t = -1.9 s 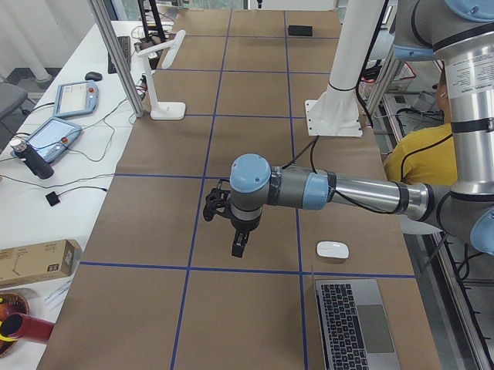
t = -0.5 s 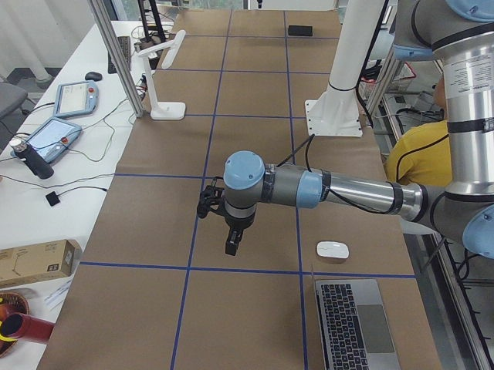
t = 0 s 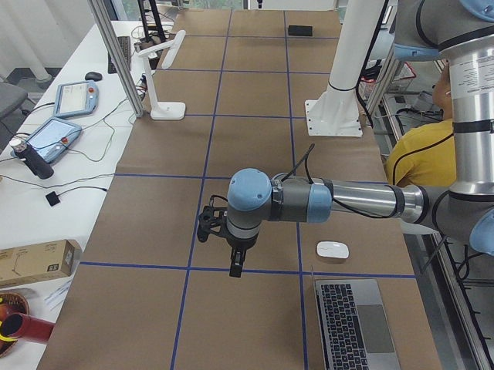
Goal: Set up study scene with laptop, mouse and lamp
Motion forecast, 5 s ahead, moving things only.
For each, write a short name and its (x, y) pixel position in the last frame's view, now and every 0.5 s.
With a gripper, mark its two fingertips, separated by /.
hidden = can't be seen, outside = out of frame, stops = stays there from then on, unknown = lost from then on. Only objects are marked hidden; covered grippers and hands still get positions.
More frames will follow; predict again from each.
grey laptop: (354, 325) (354, 325) (354, 325) (354, 325) (354, 325) (354, 325) (354, 325) (343, 328) (319, 325) (271, 277) (223, 229)
robot's left gripper: (235, 270)/(241, 241) (245, 304)/(244, 269) (284, 327)/(268, 292) (322, 327)/(292, 304) (343, 314)/(310, 305) (337, 321)/(305, 317) (333, 321)/(316, 319) (325, 317)/(323, 317) (298, 298)/(296, 297) (252, 252)/(250, 252) (204, 185)/(202, 184)

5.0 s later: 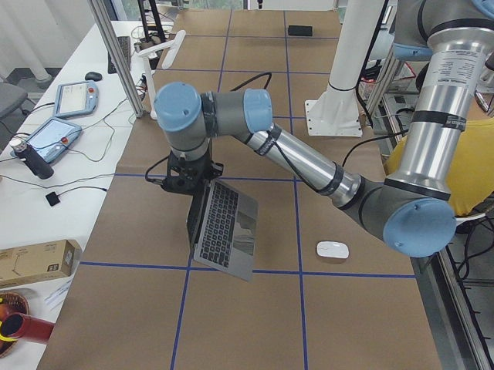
grey laptop: (222, 227) (224, 190) (227, 153) (227, 127) (224, 127) stops
robot's left gripper: (203, 183)/(201, 182) (193, 124)/(192, 124) (201, 102)/(200, 102) (208, 92)/(207, 92) (203, 96)/(201, 96) (202, 102)/(201, 102) (205, 106)/(203, 106) (210, 103)/(196, 104) (212, 97)/(192, 95) (218, 113)/(200, 101) (219, 154)/(211, 134)

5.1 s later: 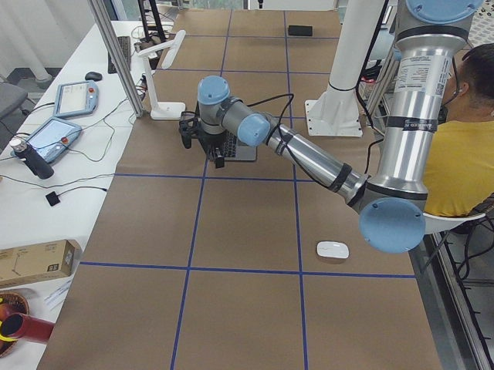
robot's left gripper: (218, 167)/(213, 146) (221, 209)/(222, 185) (224, 230)/(226, 204) (229, 237)/(231, 211) (234, 243)/(236, 217) (236, 245)/(238, 218) stops
robot's right gripper: (261, 10)/(260, 3) (263, 6)/outside (263, 2)/outside (264, 2)/outside (263, 3)/(274, 0) (274, 14)/(286, 11) (284, 21)/(295, 17) (288, 26)/(298, 21) stops

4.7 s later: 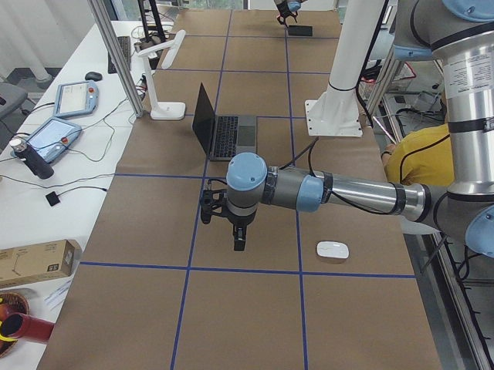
black mouse pad: (300, 31) (300, 31) (299, 31) (287, 34) (272, 38) (255, 47) (244, 58) (247, 72) (250, 86) (249, 96) (240, 99)
robot's right gripper: (289, 29)/(297, 24) (290, 29)/(296, 25) (292, 28)/(292, 28) (285, 28)/(285, 28) (268, 29)/(268, 29) (250, 34)/(250, 34) (243, 48)/(243, 48) (247, 68)/(247, 68) (253, 80)/(253, 80) (241, 86)/(241, 86) (229, 94)/(229, 94)

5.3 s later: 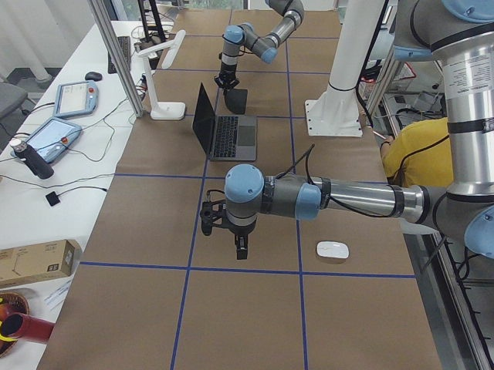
robot's left gripper: (240, 254)/(240, 226) (240, 254)/(240, 226) (240, 254)/(240, 227) (240, 254)/(239, 227) (237, 251)/(237, 223) (235, 247)/(235, 220) (232, 232)/(237, 206) (258, 238)/(261, 214) (300, 252)/(301, 230) (323, 250)/(323, 229) (333, 259)/(333, 238)
robot's right gripper: (225, 95)/(225, 95) (220, 98)/(220, 98) (217, 99)/(221, 99) (211, 95)/(226, 96) (216, 85)/(231, 84) (227, 67)/(238, 61) (238, 41)/(243, 33) (250, 20)/(251, 12) stops

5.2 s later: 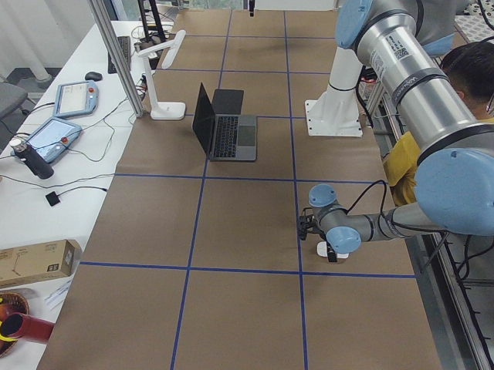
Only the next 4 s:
white computer mouse: (333, 250) (333, 250) (333, 250) (333, 249) (338, 235) (325, 214) (303, 183) (280, 150) (259, 117)
robot's left gripper: (334, 261)/(333, 240) (334, 264)/(334, 243) (334, 262)/(335, 243) (335, 259)/(336, 245) (342, 243)/(342, 229) (328, 222)/(328, 208) (306, 194)/(306, 181) (283, 160)/(282, 149) (261, 123)/(261, 114)
robot's right gripper: (252, 18)/(254, 10) (252, 18)/(253, 10) (252, 18)/(253, 10) (252, 18)/(253, 10) (252, 18)/(253, 10) (252, 16)/(253, 8) (256, 9)/(255, 2) (260, 9)/(259, 2) (260, 10)/(259, 3)

